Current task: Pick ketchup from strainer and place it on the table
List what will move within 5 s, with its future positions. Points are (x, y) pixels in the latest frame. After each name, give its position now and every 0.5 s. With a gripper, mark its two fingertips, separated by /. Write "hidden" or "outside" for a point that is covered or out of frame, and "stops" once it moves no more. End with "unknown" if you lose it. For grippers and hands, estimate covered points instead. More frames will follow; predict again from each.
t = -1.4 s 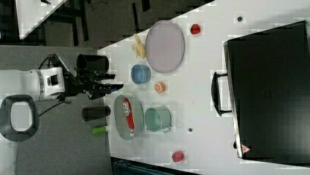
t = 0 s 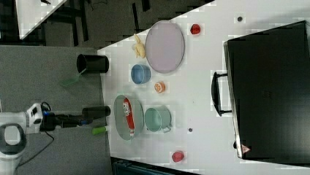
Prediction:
red ketchup bottle: (128, 115) (128, 115) (128, 115) (129, 115) (129, 115) (119, 117) (110, 118) (122, 107) (141, 91) (159, 80) (176, 90)
black robot gripper: (89, 122)/(93, 120) (107, 122)/(109, 120) (124, 121)/(126, 119) (131, 118)/(133, 116) (132, 112)/(133, 111) (123, 114)/(125, 113) (115, 116)/(116, 115) (128, 105)/(129, 104) (148, 90)/(148, 90) (167, 79)/(166, 80) (184, 90)/(182, 89)

